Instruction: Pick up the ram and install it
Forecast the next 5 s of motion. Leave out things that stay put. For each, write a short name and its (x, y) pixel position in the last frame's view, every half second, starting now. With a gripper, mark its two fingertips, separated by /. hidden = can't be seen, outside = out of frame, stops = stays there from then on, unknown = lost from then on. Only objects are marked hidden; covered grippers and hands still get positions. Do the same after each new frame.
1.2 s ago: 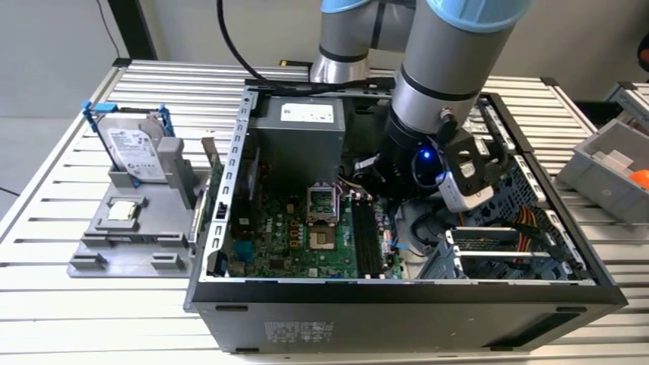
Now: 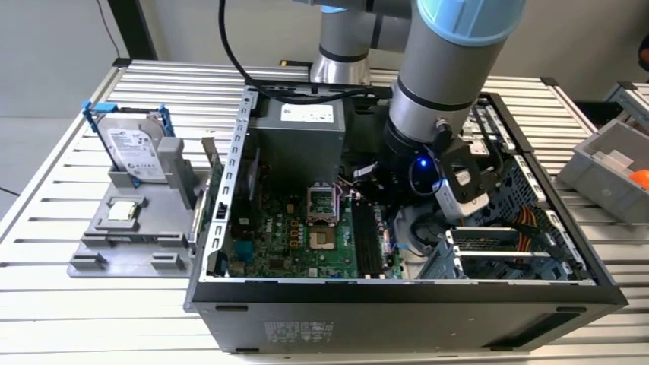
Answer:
gripper: (388, 217)/(388, 217) (388, 220)/(388, 220) (386, 223)/(386, 223) (384, 226)/(384, 226) (382, 229)/(382, 229) stops

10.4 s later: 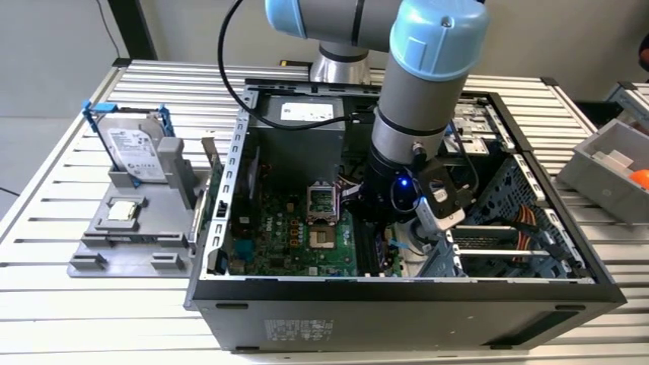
gripper: (377, 233)/(377, 233) (377, 233)/(377, 233) (377, 233)/(377, 233) (377, 234)/(377, 234) (377, 234)/(377, 234) (389, 232)/(366, 232) (405, 229)/(351, 229) (407, 226)/(351, 226) (410, 219)/(353, 218) (398, 221)/(364, 220) (380, 223)/(380, 223)

